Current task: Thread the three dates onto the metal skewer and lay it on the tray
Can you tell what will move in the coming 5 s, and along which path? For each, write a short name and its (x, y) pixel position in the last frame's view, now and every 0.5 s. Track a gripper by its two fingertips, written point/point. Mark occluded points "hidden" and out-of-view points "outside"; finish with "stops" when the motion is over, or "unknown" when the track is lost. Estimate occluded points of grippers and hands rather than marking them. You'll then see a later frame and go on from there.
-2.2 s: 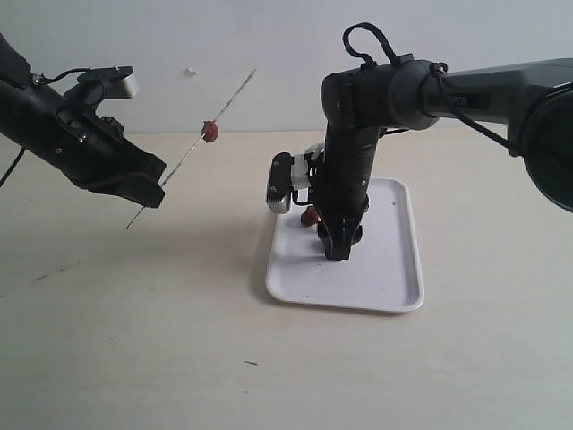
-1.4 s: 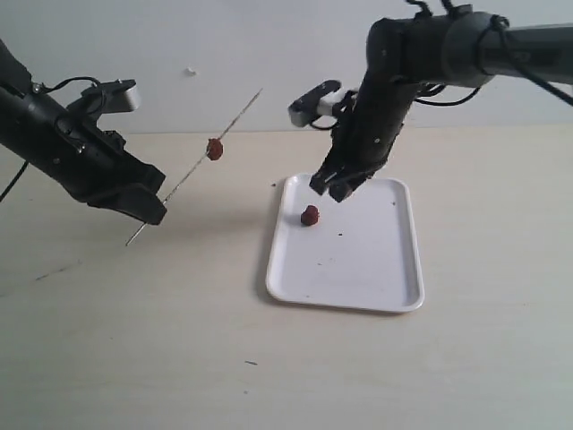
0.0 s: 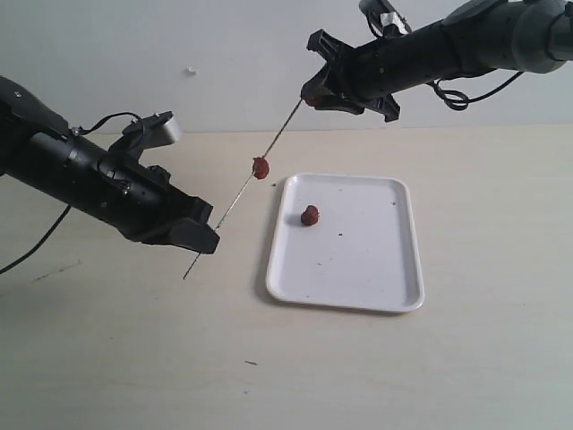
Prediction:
thin metal skewer: (243, 189) (247, 193) (251, 197) (252, 198) (254, 197) (254, 188) (254, 177) (253, 162) (241, 162) (189, 149) (176, 159)
red date: (261, 168) (264, 172) (268, 176) (269, 177) (271, 176) (270, 166) (269, 155) (267, 140) (257, 140) (206, 129) (195, 140)
red date: (312, 99) (313, 101) (315, 102) (315, 103) (316, 104) (302, 109) (285, 115) (278, 117) (267, 114) (219, 104) (210, 115)
robot's left gripper: (218, 248)/(220, 248) (226, 259)/(227, 259) (226, 259)/(228, 260) (226, 256)/(227, 257) (228, 255)/(230, 256) (234, 249)/(235, 249) (238, 236)/(239, 236) (232, 215)/(233, 215) (221, 216)/(223, 216) (163, 203)/(164, 203) (154, 213)/(155, 213)
robot's right gripper: (301, 93)/(315, 105) (304, 95)/(318, 107) (305, 93)/(319, 104) (303, 95)/(317, 106) (302, 96)/(317, 108) (300, 101)/(314, 112) (271, 108)/(286, 119) (265, 111)/(280, 123) (263, 92)/(294, 112) (322, 158)/(349, 143) (300, 213)/(322, 189)

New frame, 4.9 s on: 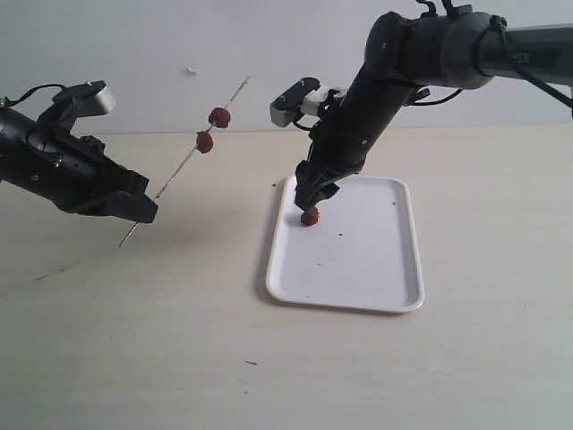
thin metal skewer: (184, 161) (141, 151) (139, 151) (138, 150) (137, 149) (137, 149) (140, 152) (154, 161) (181, 186) (206, 208) (215, 212)
red date: (204, 142) (158, 132) (157, 131) (155, 130) (154, 130) (154, 129) (158, 132) (174, 141) (203, 165) (229, 187) (237, 191)
red date: (219, 117) (172, 107) (170, 107) (168, 106) (167, 106) (167, 105) (170, 108) (188, 117) (218, 142) (245, 164) (253, 168)
robot's left gripper: (155, 215)/(156, 215) (116, 203)/(117, 203) (110, 203)/(111, 203) (111, 202)/(112, 202) (112, 202)/(113, 202) (112, 201)/(114, 201) (113, 203)/(115, 202) (124, 213)/(125, 212) (162, 233)/(163, 233) (183, 261)/(184, 261) (186, 264)/(187, 264)
robot's right gripper: (299, 207)/(321, 183) (301, 225)/(322, 201) (300, 228)/(319, 204) (300, 232)/(319, 209) (299, 232)/(316, 212) (301, 235)/(315, 218) (299, 232)/(311, 221) (310, 213)/(322, 212) (299, 158)/(309, 163) (286, 113)/(294, 123) (284, 106)/(291, 116)

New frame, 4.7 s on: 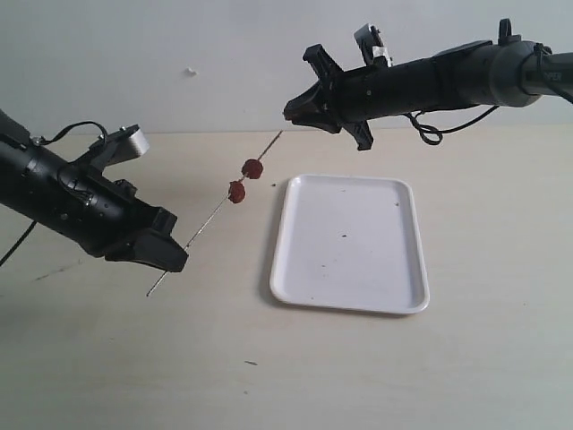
thin metal skewer: (215, 213) (216, 211) (221, 210) (225, 208) (229, 208) (227, 205) (226, 202) (225, 194) (227, 176) (229, 163) (228, 157)
red date: (236, 192) (237, 191) (242, 189) (248, 186) (252, 185) (249, 182) (247, 179) (245, 171) (243, 154) (245, 142) (243, 138)
red date: (252, 168) (253, 168) (258, 165) (264, 162) (268, 161) (265, 158) (262, 155) (261, 147) (257, 130) (255, 121) (253, 118)
robot's left gripper: (185, 264)/(186, 264) (186, 264)/(188, 264) (195, 253)/(197, 253) (197, 256)/(198, 256) (199, 261)/(200, 261) (196, 256)/(198, 256) (197, 255)/(199, 255) (196, 246)/(198, 246) (204, 232)/(205, 232) (206, 211)/(207, 211) (205, 207)/(207, 207)
robot's right gripper: (285, 107)/(292, 117) (286, 105)/(293, 115) (287, 104)/(294, 114) (286, 104)/(293, 114) (285, 103)/(292, 113) (285, 105)/(292, 115) (284, 105)/(291, 115) (279, 98)/(285, 108) (260, 100)/(267, 109) (250, 103)/(256, 111) (249, 96)/(267, 119)

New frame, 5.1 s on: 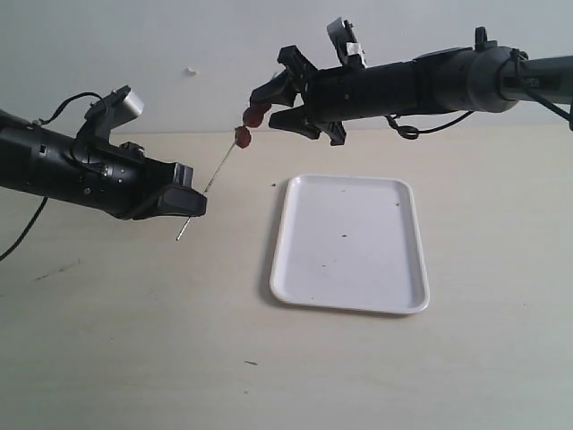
thin metal skewer: (227, 156) (266, 181) (305, 205) (341, 230) (361, 255) (372, 270) stops
red date: (243, 137) (280, 161) (317, 185) (351, 209) (371, 230) (383, 243) stops
red date: (252, 117) (289, 141) (325, 165) (358, 189) (378, 213) (389, 228) stops
red date: (261, 105) (295, 129) (330, 153) (362, 178) (384, 202) (397, 216) stops
robot's left gripper: (205, 207)/(207, 207) (222, 221)/(223, 220) (285, 257)/(287, 256) (329, 278)/(334, 277) (308, 278)/(345, 265) (215, 160)/(216, 161) outside outside outside outside outside
robot's right gripper: (249, 95)/(268, 120) (301, 82)/(321, 112) (363, 83)/(363, 83) (377, 50)/(377, 51) (390, 34)/(391, 34) (425, 54)/(425, 54) outside (555, 268)/(556, 267) stops

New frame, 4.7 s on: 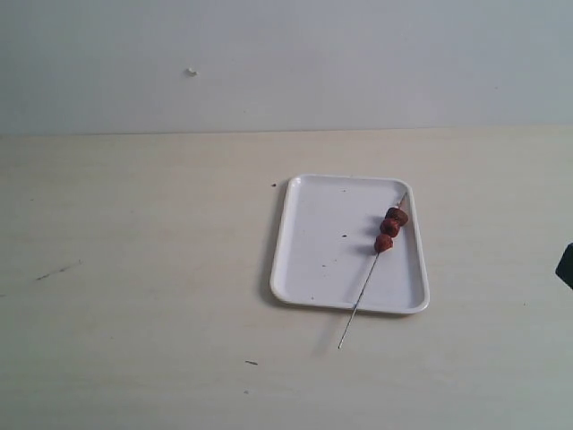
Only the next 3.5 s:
robot's right gripper: (554, 269)/(554, 269) outside outside outside stops

